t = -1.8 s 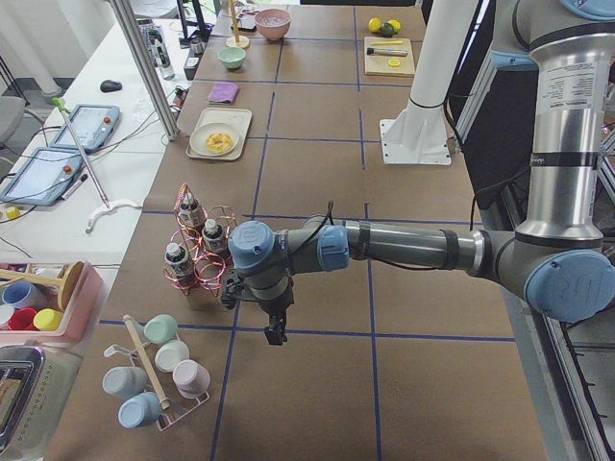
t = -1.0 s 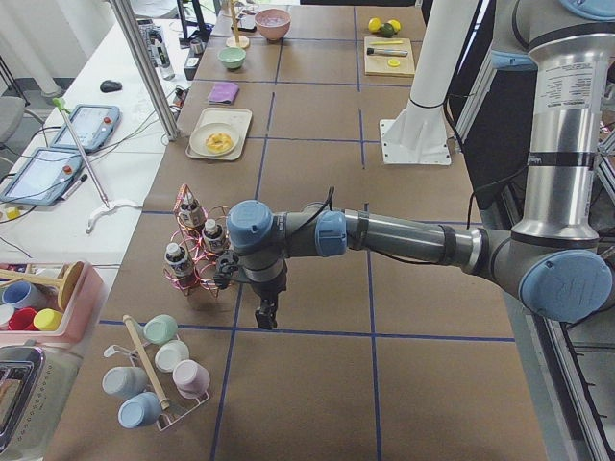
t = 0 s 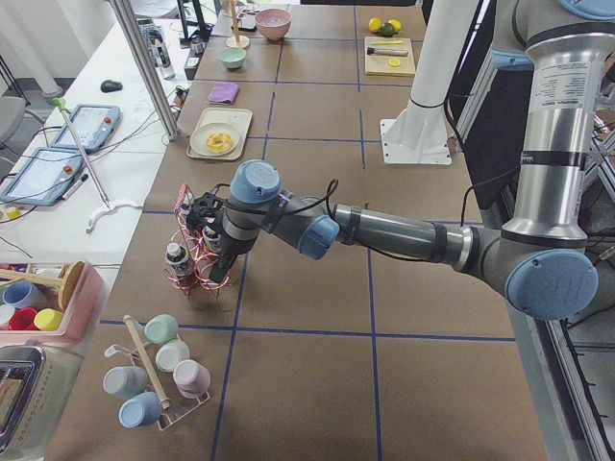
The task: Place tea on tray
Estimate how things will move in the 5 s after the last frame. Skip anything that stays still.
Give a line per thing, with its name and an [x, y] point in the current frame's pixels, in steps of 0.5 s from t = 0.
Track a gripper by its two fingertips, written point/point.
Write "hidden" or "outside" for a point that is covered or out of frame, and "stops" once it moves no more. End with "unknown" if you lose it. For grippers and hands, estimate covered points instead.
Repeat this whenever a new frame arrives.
robot's left gripper: [218, 279]/[236, 251] [219, 255]/[229, 227] [210, 237]/[219, 212] [212, 232]/[219, 211] [207, 234]/[214, 213] [203, 235]/[210, 215] [204, 234]/[211, 215] [204, 235]/[211, 216] [205, 232]/[210, 218] [205, 228]/[208, 220] [203, 227]/[206, 218]

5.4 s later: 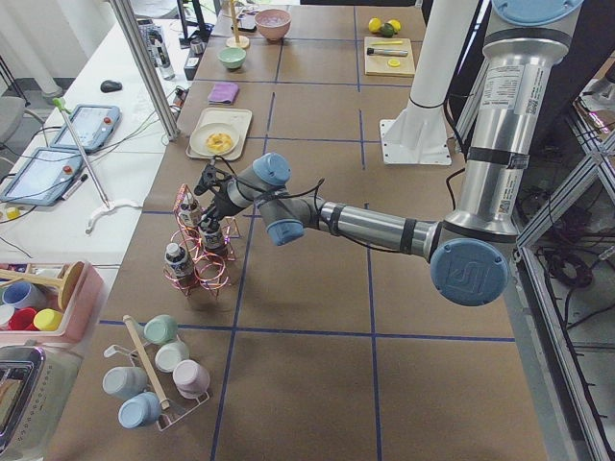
tea bottle with white cap: [214, 238] [212, 236] [210, 234] [208, 229] [207, 223] [211, 213] [236, 191] [262, 168] [275, 148] [279, 130] [282, 118]
robot's left gripper: [200, 226]/[204, 217] [199, 222]/[203, 213] [196, 221]/[200, 212] [193, 218]/[197, 209] [194, 209]/[197, 200] [192, 196]/[196, 186] [217, 174]/[219, 165] [249, 150]/[251, 143] [270, 120]/[272, 114] [276, 104]/[278, 99] [277, 96]/[278, 91]

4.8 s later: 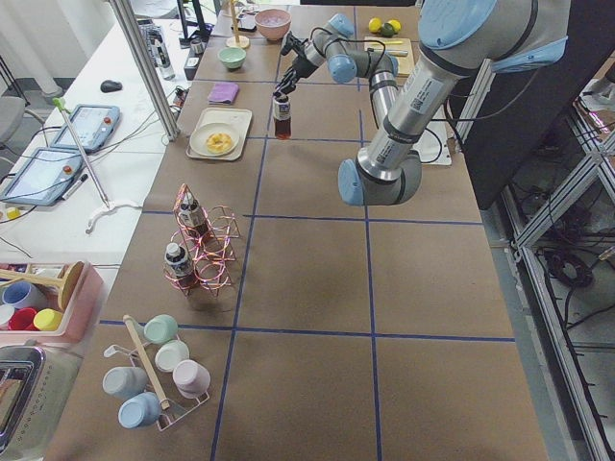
robot's left gripper: [276, 97]/[277, 92] [278, 98]/[279, 92] [281, 101]/[282, 96] [281, 102]/[282, 96] [282, 104]/[283, 96] [286, 95]/[289, 79] [284, 117]/[290, 101] [280, 167]/[288, 152] [264, 240]/[276, 218] [257, 321]/[269, 289] [266, 337]/[275, 303]

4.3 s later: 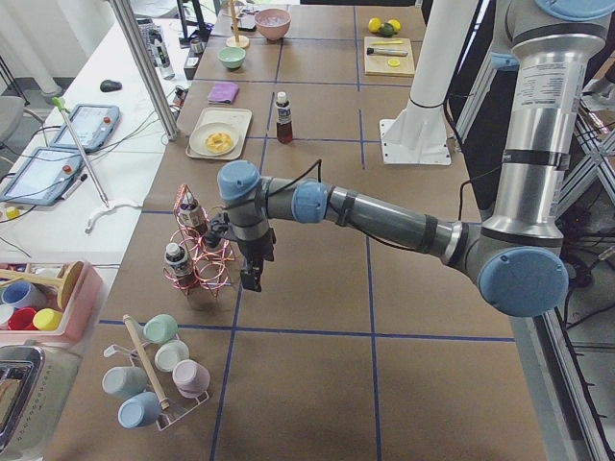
robot's left gripper: [259, 288]/[271, 261] [262, 332]/[272, 299] [272, 341]/[281, 307] [277, 339]/[286, 304] [282, 340]/[291, 305] stops
robot's right gripper: outside [308, 1]/outside [303, 2]/outside [295, 16]/[291, 9] [287, 44]/[285, 36] [287, 71]/[287, 62] [278, 90]/[280, 79] [276, 100]/[278, 88] [279, 102]/[280, 90] [282, 106]/[283, 95] [281, 105]/[281, 97]

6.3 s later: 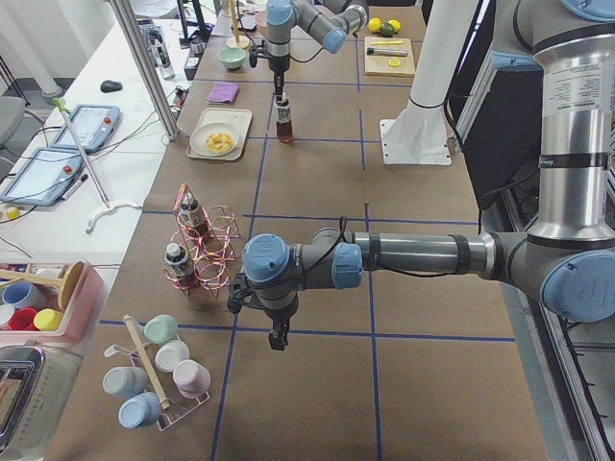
tea bottle with white cap: [283, 118] [258, 102] [239, 91] [236, 95] [233, 99] stops
robot's right gripper: [277, 100]/[277, 95] [252, 78]/[252, 73] [227, 73]/[228, 68] [223, 79]/[224, 74] [223, 82]/[224, 77] [222, 83]/[225, 71] [222, 65]/[227, 53] [242, 39]/[242, 29] [281, 16]/[276, 7] outside outside

